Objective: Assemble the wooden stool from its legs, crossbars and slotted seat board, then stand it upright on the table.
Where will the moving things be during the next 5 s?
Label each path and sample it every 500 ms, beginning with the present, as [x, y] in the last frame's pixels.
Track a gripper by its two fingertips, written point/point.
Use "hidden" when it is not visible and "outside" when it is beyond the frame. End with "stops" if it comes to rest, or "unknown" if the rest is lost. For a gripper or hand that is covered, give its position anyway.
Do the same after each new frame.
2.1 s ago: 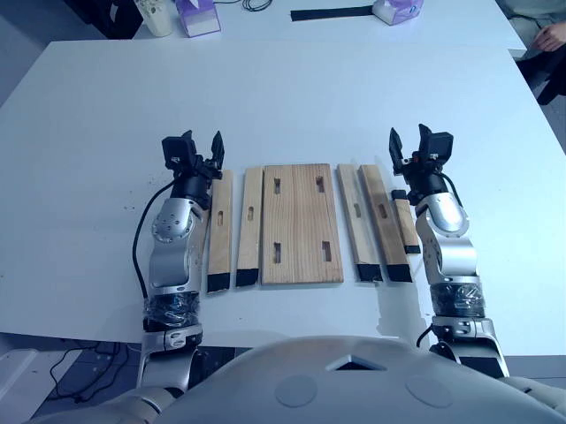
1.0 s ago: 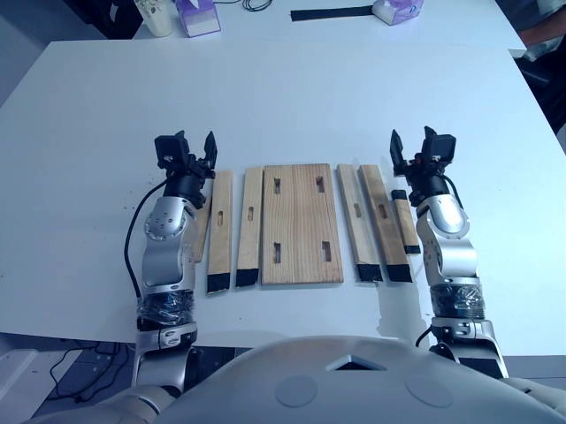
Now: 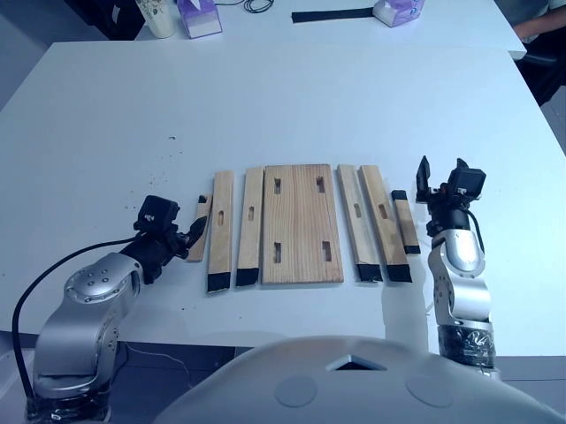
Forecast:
short wooden crossbar with one taped end: [199, 229] [199, 229] [198, 228] [190, 222] [178, 182] [223, 72] [327, 79] [351, 89] [373, 101] [377, 115] [379, 120]
left gripper: [177, 210]/[206, 216] [173, 225]/[201, 231] [185, 231]/[210, 236] [184, 220]/[200, 224] [171, 182]/[187, 184] [210, 77]/[230, 85] [307, 84]/[324, 103] [328, 95]/[343, 117] [347, 107]/[361, 132] [354, 120]/[365, 145] [349, 127]/[358, 154]
right gripper: [424, 155]/[458, 158] [418, 159]/[452, 161] [417, 155]/[451, 157] [428, 141]/[463, 142] [435, 119]/[471, 118] [422, 84]/[452, 66] [389, 108]/[391, 67] [382, 114]/[377, 69] [372, 120]/[362, 72] [360, 126]/[354, 92] [359, 131]/[357, 105]

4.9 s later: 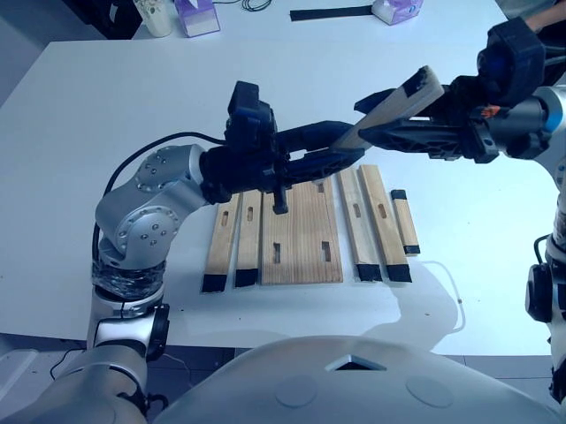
short wooden crossbar with one taped end: [378, 121] [385, 128] [399, 180] [402, 200] [398, 205] [391, 200] stops
left gripper: [356, 126]/[364, 152] [320, 130]/[333, 158] [285, 126]/[305, 147] [287, 130]/[306, 149] [289, 130]/[309, 150] [294, 133]/[313, 154] [292, 130]/[311, 151] [290, 127]/[310, 148] [280, 115]/[300, 133] [279, 113]/[299, 131] [278, 110]/[298, 128]
right gripper: [358, 132]/[355, 107] [367, 137]/[368, 114] [386, 189]/[386, 171] [391, 209]/[388, 193] [387, 215]/[384, 199] [379, 208]/[377, 193] [379, 199]/[379, 175] [379, 190]/[380, 157] [373, 161]/[376, 121] [356, 150]/[359, 118] [358, 148]/[362, 115]

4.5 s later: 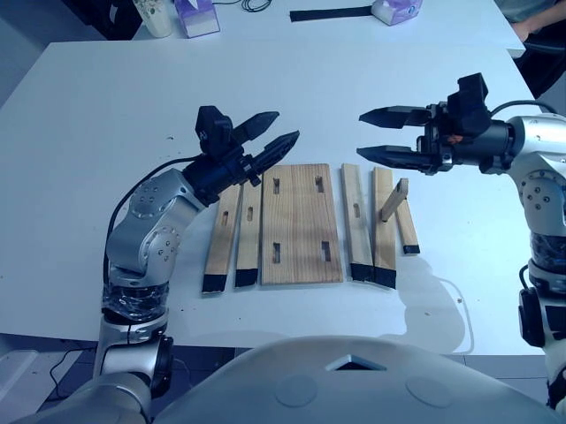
short wooden crossbar with one taped end: [394, 200] [395, 198] [395, 197] [395, 197] [394, 197] [394, 197] [391, 182] [387, 180] stops
slotted wooden leg with black tip: [384, 227] [384, 226] [385, 224] [385, 224] [385, 224] [385, 224] [384, 208] stops
left gripper: [279, 113]/[299, 131] [278, 110]/[298, 128] [277, 107]/[297, 125] [264, 111]/[286, 126] [263, 112]/[284, 127] [266, 117]/[287, 132] [264, 120]/[286, 135] [258, 134]/[280, 148] [248, 135]/[270, 147] stops
right gripper: [356, 150]/[359, 118] [358, 148]/[362, 115] [360, 147]/[364, 112] [369, 231]/[360, 195] [364, 262]/[361, 235] [375, 269]/[372, 243] [394, 255]/[387, 229] [395, 232]/[401, 207] [394, 216]/[410, 200] [393, 217]/[410, 203] [383, 230]/[402, 213]

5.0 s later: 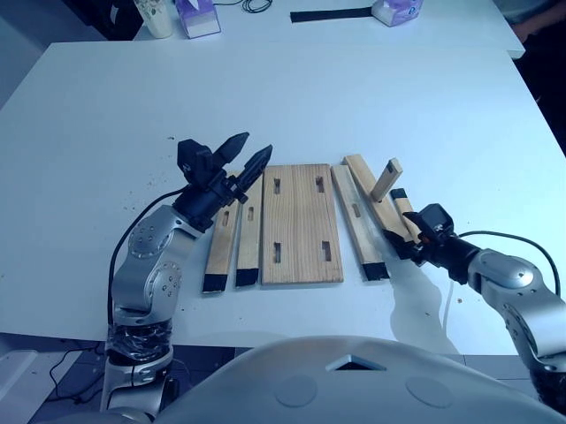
short wooden crossbar with one taped end: [386, 180] [387, 161] [388, 142] [388, 123] [399, 65] [398, 1] [381, 10] [384, 33] [388, 45] [363, 56] [314, 213]
slotted wooden leg with black tip: [381, 207] [380, 190] [379, 173] [378, 156] [371, 106] [360, 44] [313, 57] [284, 88] [283, 99] [266, 101] [239, 220]
left gripper: [249, 132]/[272, 145] [250, 132]/[273, 144] [252, 131]/[274, 143] [254, 130]/[276, 142] [250, 110]/[277, 123] [264, 72]/[287, 88] [301, 59]/[312, 86] [322, 55]/[329, 91] [320, 81]/[326, 107] [297, 86]/[306, 110] [266, 208]/[271, 238]
right gripper: [383, 230]/[402, 213] [383, 214]/[404, 199] [382, 198]/[405, 185] [382, 182]/[406, 171] [379, 143]/[406, 130] [381, 102]/[408, 78] [372, 131]/[389, 97] [367, 161]/[376, 125] [370, 169]/[376, 134] [383, 163]/[384, 135] [410, 172]/[419, 147]

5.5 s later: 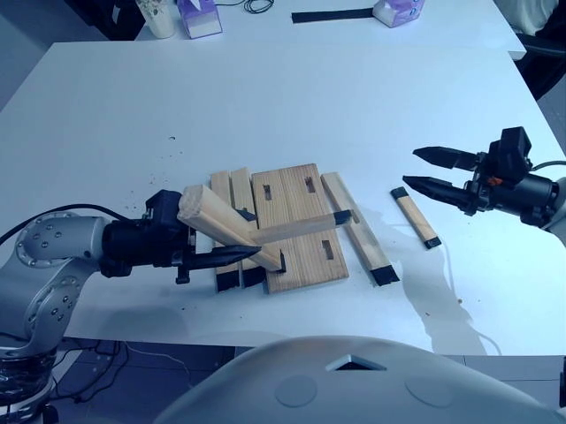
short wooden crossbar with one taped end: [302, 227] [293, 221] [302, 237] [307, 234] [305, 219] [298, 209] stops
slotted wooden leg with black tip: [223, 231] [223, 231] [223, 231] [223, 231] [223, 231] [222, 231] [217, 231] [212, 231] [187, 227] [180, 224] [180, 224]
wooden seat board with four slots: [296, 228] [295, 229] [296, 225] [299, 219] [300, 208] [298, 201] stops
slotted wooden leg with black tip: [233, 229] [226, 223] [239, 238] [244, 235] [243, 218] [237, 205] stops
left gripper: [256, 217]/[262, 248] [251, 213]/[255, 242] [264, 226]/[266, 257] [268, 223]/[271, 254] [267, 208]/[270, 238] [253, 199]/[260, 233] [230, 206]/[243, 235] [207, 214]/[226, 237] [178, 202]/[199, 223] [168, 196]/[190, 215] [172, 206]/[192, 221]
right gripper: [402, 178]/[413, 152] [400, 184]/[410, 158] [399, 181]/[409, 155] [394, 183]/[404, 157] [390, 184]/[399, 158] [390, 189]/[399, 163] [394, 192]/[406, 167] [399, 194]/[413, 170] [399, 197]/[415, 175] stops

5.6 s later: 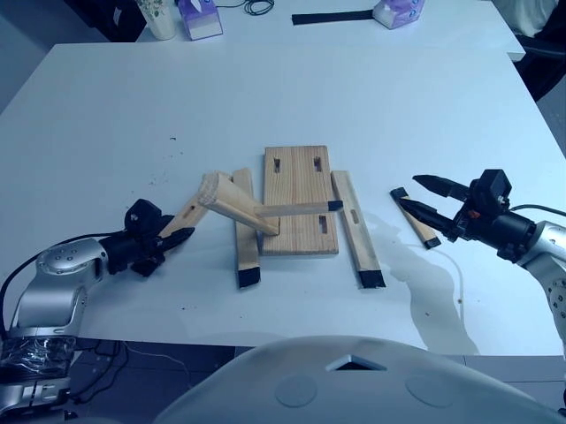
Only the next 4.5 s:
slotted wooden leg with black tip: [180, 224] [181, 131] [182, 38] [249, 29] [318, 49] [347, 58] [357, 57] [359, 50] [356, 37] [372, 17]
left gripper: [176, 217]/[195, 229] [178, 121]/[202, 128] [181, 26]/[209, 27] [245, 18]/[270, 38] [292, 54]/[314, 93] [301, 83]/[319, 123] [308, 84]/[325, 124] [314, 74]/[331, 112] [316, 56]/[333, 91] [278, 51]/[301, 83]
right gripper: [398, 200]/[412, 178] [430, 133]/[443, 111] [461, 66]/[474, 43] [425, 49]/[423, 11] [356, 51]/[347, 3] [315, 59]/[312, 14] [308, 72]/[309, 31] [317, 61]/[318, 24] [319, 44]/[323, 9] [337, 13]/[347, 2]

